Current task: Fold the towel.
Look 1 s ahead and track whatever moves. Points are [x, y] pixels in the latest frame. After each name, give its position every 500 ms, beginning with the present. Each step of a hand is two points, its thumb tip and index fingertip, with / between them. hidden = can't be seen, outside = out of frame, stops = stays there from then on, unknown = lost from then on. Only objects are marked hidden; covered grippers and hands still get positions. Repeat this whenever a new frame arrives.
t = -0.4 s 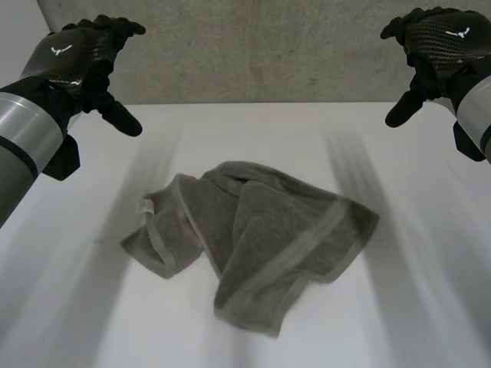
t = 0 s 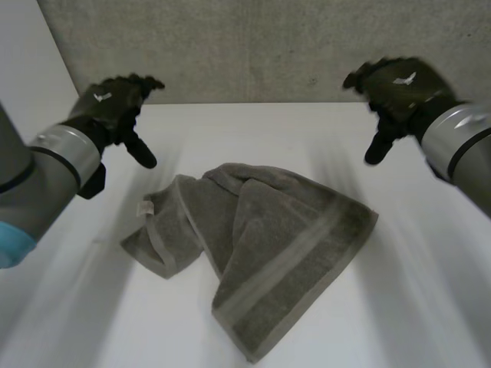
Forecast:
left robot hand: [152, 164]/[162, 86] [175, 188]/[195, 149] [177, 167]/[187, 155]
right robot hand: [370, 159]/[345, 85] [300, 279]/[252, 215] [273, 304]/[229, 241]

